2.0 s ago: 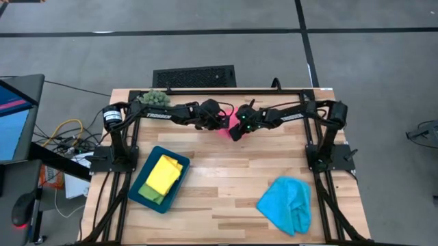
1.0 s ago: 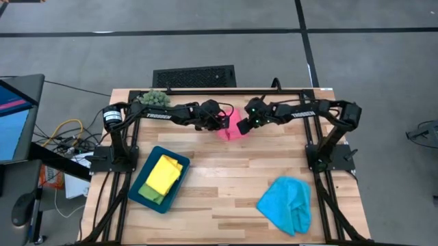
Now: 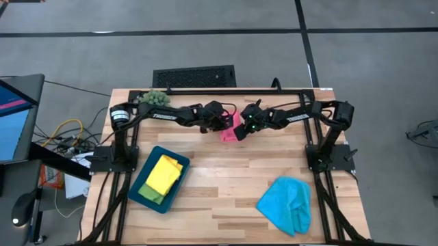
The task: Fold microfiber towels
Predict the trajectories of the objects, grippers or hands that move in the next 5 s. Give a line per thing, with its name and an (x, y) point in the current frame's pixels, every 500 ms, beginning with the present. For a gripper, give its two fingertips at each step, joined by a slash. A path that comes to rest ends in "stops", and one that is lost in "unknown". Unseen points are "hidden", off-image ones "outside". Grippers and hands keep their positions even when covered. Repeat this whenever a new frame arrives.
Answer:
robot's left gripper: (228, 127)/(228, 127) (231, 128)/(232, 128) (232, 129)/(235, 128) (234, 131)/(237, 130) (214, 122)/(214, 122) (213, 126)/(213, 126) (214, 132)/(214, 132) (216, 137)/(220, 136) (215, 132)/(219, 129) (218, 118)/(221, 116) (236, 108)/(240, 107)
robot's right gripper: (237, 130)/(239, 129) (237, 132)/(239, 130) (236, 131)/(238, 130) (239, 126)/(241, 125) (233, 132)/(235, 130) (233, 138)/(235, 136) (238, 138)/(240, 136) stops

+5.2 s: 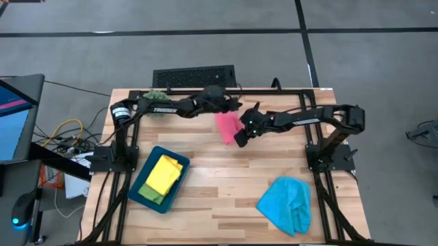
pink microfiber towel: (228, 127) (229, 127) (231, 127) (232, 128) (232, 128) (233, 128) (232, 127) (231, 129) (238, 147) (244, 148) (250, 148)
robot's left gripper: (239, 105)/(242, 104) (226, 114)/(230, 114) (226, 114)/(229, 114) (224, 111)/(230, 115) (226, 110)/(230, 118) (225, 110)/(229, 119) (220, 116)/(225, 124) (218, 112)/(223, 120) (223, 131)/(228, 139) (229, 134)/(235, 140) (237, 142)/(243, 147)
robot's right gripper: (237, 135)/(239, 133) (234, 132)/(236, 130) (243, 130)/(246, 128) (249, 121)/(252, 120) (249, 119)/(252, 118) (248, 122)/(251, 120) (241, 130)/(243, 128) (238, 145)/(240, 142) (249, 160)/(250, 156) (258, 160)/(260, 157) (260, 161)/(262, 159)

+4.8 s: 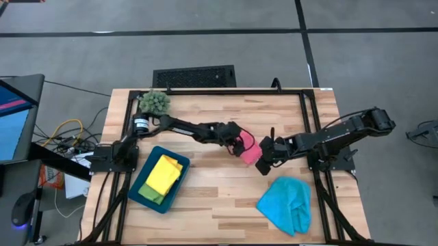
pink microfiber towel: (247, 148) (255, 149) (237, 158) (195, 166) (177, 174) (159, 182) (159, 181) (158, 180) stops
robot's left gripper: (235, 138)/(241, 145) (246, 152)/(247, 153) (232, 150)/(232, 150) (197, 157)/(197, 157) (169, 180)/(169, 180) (163, 175)/(163, 176) (166, 169)/(163, 173) (170, 166)/(167, 173) (166, 179)/(165, 181) (176, 173)/(175, 176) (231, 145)/(233, 153)
robot's right gripper: (260, 159)/(262, 157) (263, 164)/(266, 162) (276, 151)/(279, 149) (278, 145)/(281, 142) (278, 143)/(281, 141) (278, 143)/(281, 141) (279, 143)/(282, 141) (279, 143)/(282, 140) (280, 143)/(282, 141) (289, 158)/(292, 155) (288, 164)/(294, 158)

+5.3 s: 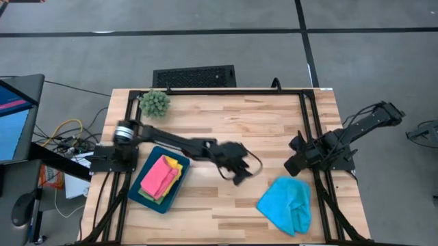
blue microfiber towel: (286, 205) (286, 205) (286, 205) (286, 204) (278, 203) (259, 201) (244, 200) (239, 200) (231, 187) (220, 170) (217, 165)
robot's left gripper: (248, 167)/(251, 175) (266, 193)/(270, 203) (259, 196)/(265, 205) (253, 201)/(256, 207) (246, 202)/(247, 202) (229, 193)/(229, 193) (217, 196)/(217, 196) (217, 186)/(217, 186) (218, 170)/(218, 170) (221, 155)/(221, 155) (223, 161)/(223, 161)
robot's right gripper: (288, 164)/(294, 159) (287, 162)/(293, 157) (286, 161)/(291, 156) (285, 160)/(291, 156) (284, 161)/(288, 157) (266, 168)/(268, 162) (250, 175)/(250, 167) (245, 177)/(245, 170) (237, 166)/(237, 165) (244, 149)/(244, 146) (235, 168)/(234, 159)

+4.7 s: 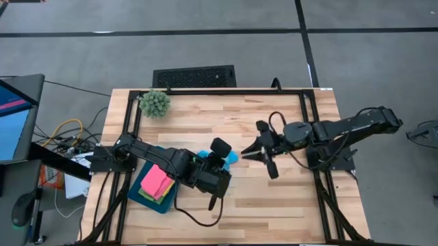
blue microfiber towel: (216, 164) (217, 166) (217, 166) (217, 166) (218, 166) (227, 159) (240, 116) (246, 79) (237, 106) (236, 144) (236, 147)
robot's left gripper: (224, 161)/(224, 161) (220, 162)/(220, 162) (216, 160)/(216, 160) (216, 160)/(216, 160) (217, 156)/(217, 156) (217, 150)/(217, 150) (212, 101)/(212, 101) (211, 42)/(211, 42) (208, 117)/(208, 117) (208, 171)/(208, 171) (207, 147)/(207, 147)
robot's right gripper: (243, 157)/(242, 152) (231, 171)/(230, 161) (229, 181)/(229, 172) (226, 180)/(227, 172) (230, 184)/(229, 183) (245, 163)/(245, 163) (270, 100)/(270, 100) (287, 56)/(287, 56) (276, 115)/(276, 115) (274, 158)/(274, 158) (267, 133)/(267, 133)

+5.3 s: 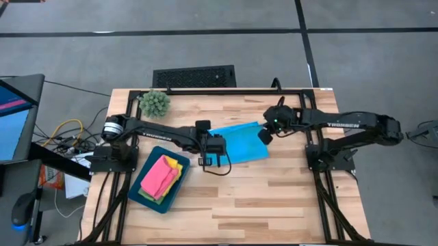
robot's left gripper: (209, 142)/(209, 142) (205, 146)/(205, 146) (208, 145)/(208, 145) (209, 140)/(209, 141) (207, 134)/(210, 141) (230, 149)/(233, 155) (223, 162)/(225, 167) (216, 169)/(216, 177) (212, 162)/(212, 174) (210, 163)/(211, 174) (208, 164)/(209, 170)
robot's right gripper: (264, 126)/(264, 126) (262, 128)/(262, 128) (261, 128)/(261, 128) (259, 129)/(259, 128) (256, 127)/(261, 121) (261, 149)/(265, 146) (262, 159)/(265, 153) (264, 164)/(263, 154) stops

